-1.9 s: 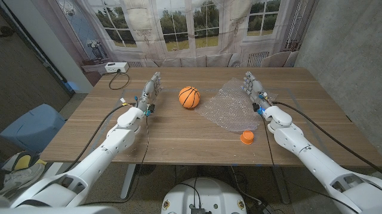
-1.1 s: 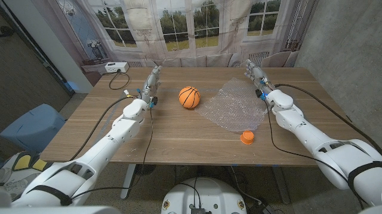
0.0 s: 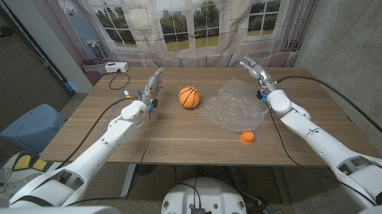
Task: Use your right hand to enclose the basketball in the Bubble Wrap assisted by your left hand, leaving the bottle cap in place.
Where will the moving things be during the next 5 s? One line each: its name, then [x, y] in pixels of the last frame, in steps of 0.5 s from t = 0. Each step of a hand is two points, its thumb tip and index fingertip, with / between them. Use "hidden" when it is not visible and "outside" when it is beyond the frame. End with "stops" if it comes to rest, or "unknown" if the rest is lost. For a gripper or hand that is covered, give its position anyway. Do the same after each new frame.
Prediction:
right robot hand: [240, 62]/[244, 57] [235, 67]/[239, 60] [230, 73]/[234, 62] [228, 78]/[233, 65] [227, 83]/[234, 69] [228, 87]/[237, 75] [231, 91]/[238, 81] [231, 94]/[239, 84] [233, 95]/[238, 86] [231, 88]/[236, 86] [229, 83]/[234, 84]

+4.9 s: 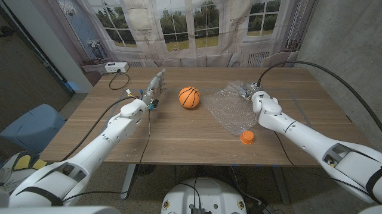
clear bubble wrap sheet: [235, 106] [234, 106] [235, 100] [235, 91] [239, 85] [241, 83] [244, 82] [235, 84] [224, 87] [212, 87] [203, 87]
left robot hand: [165, 70]/[155, 61] [165, 69]/[155, 61] [165, 70]/[155, 61] [165, 69]/[155, 61] [166, 68]/[155, 61] [166, 68]/[155, 61] [166, 67]/[155, 62] [164, 66]/[154, 61] [160, 65]/[152, 61] [156, 65]/[149, 61] [152, 65]/[145, 61]
right robot hand: [229, 83]/[234, 84] [229, 81]/[235, 82] [234, 75]/[238, 73] [238, 68]/[241, 64] [243, 65]/[245, 59] [246, 63]/[249, 57] [250, 61]/[253, 55] [243, 62]/[245, 55] [232, 64]/[233, 56] [219, 65]/[219, 58] [208, 66]/[207, 59]

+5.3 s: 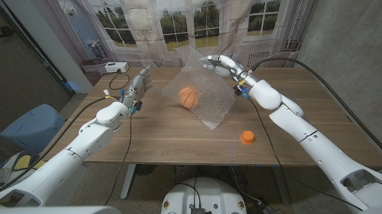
clear bubble wrap sheet: [200, 87] [199, 86] [195, 93] [191, 102] [190, 105] [190, 108] [190, 111] [190, 112] [192, 113] stops
right robot hand: [203, 65]/[201, 59] [201, 63]/[200, 57] [195, 70]/[193, 64] [187, 79]/[186, 72] [181, 82]/[180, 73] [175, 83]/[175, 73] [169, 85]/[170, 73] [170, 90]/[170, 75] [176, 96]/[173, 81] [181, 101]/[177, 85] [184, 100]/[182, 86]

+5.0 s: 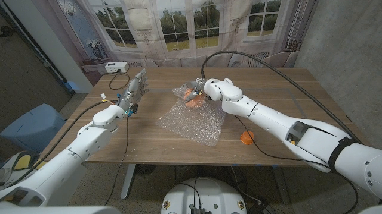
small orange basketball: [195, 97] [199, 94] [201, 84] [200, 71] [200, 55] [203, 43] [210, 38] [215, 53] [216, 68] [218, 74] [218, 69]
clear bubble wrap sheet: [194, 114] [198, 112] [197, 103] [196, 91] [193, 75] [191, 62] [196, 56] [201, 69] [202, 83] [203, 89] [199, 83]
left robot hand: [145, 69]/[140, 64] [146, 69]/[141, 64] [146, 70]/[141, 64] [146, 70]/[141, 65] [145, 70]/[141, 65] [146, 71]/[141, 65] [148, 70]/[144, 65] [152, 70]/[149, 64] [159, 71]/[157, 66] [168, 74]/[166, 70] [174, 83]/[173, 77]
right robot hand: [184, 100]/[182, 86] [189, 97]/[187, 81] [190, 86]/[188, 69] [190, 73]/[189, 55] [189, 57]/[190, 38] [191, 44]/[194, 25] [198, 38]/[201, 20] [204, 52]/[208, 36] [206, 68]/[210, 52] [207, 73]/[211, 57] [207, 66]/[214, 50]

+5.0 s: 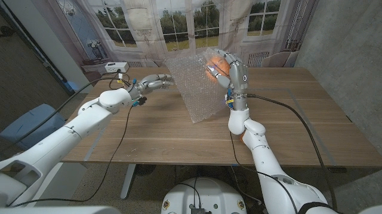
small orange basketball: [218, 69] [219, 65] [221, 62] [226, 61] [225, 59] [224, 57] [219, 61] [213, 65] [207, 70] [201, 78] [196, 87]
clear bubble wrap sheet: [199, 83] [200, 80] [204, 77] [211, 74] [209, 72] [205, 70] [203, 69] [200, 69] [197, 68] [195, 73] [194, 79]
left robot hand: [174, 83]/[173, 77] [177, 87]/[178, 80] [177, 88]/[180, 81] [173, 86]/[176, 79] [176, 82]/[175, 72] [185, 79]/[180, 69] [186, 74]/[181, 64] [186, 70]/[180, 59] [185, 66]/[179, 54] [187, 67]/[183, 56] [190, 71]/[187, 62]
right robot hand: [207, 67]/[214, 50] [208, 62]/[215, 45] [210, 59]/[218, 42] [215, 58]/[223, 41] [214, 56]/[222, 38] [212, 54]/[222, 36] [207, 58]/[215, 40] [202, 64]/[207, 45] [196, 70]/[199, 50] [191, 80]/[189, 61] [187, 90]/[180, 73]

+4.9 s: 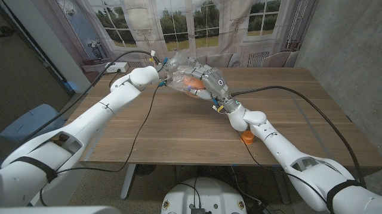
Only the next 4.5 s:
small orange basketball: [196, 85] [195, 93] [194, 101] [194, 105] [194, 105] [192, 104] [189, 103] stops
clear bubble wrap sheet: [194, 77] [194, 86] [195, 96] [194, 100] [193, 101] stops
left robot hand: [190, 69]/[187, 59] [189, 78]/[186, 70] [188, 87]/[185, 80] [187, 90]/[187, 86] [188, 88]/[188, 83] [190, 79]/[185, 69] [186, 74]/[180, 63] [184, 72]/[178, 60] [179, 66]/[173, 56] [172, 59]/[167, 53]
right robot hand: [187, 89]/[180, 71] [186, 97]/[179, 81] [185, 106]/[178, 91] [184, 109]/[178, 96] [185, 108]/[177, 95] [181, 108]/[177, 93] [176, 105]/[174, 88] [175, 91]/[177, 78] [179, 74]/[180, 67] [187, 61]/[189, 58]

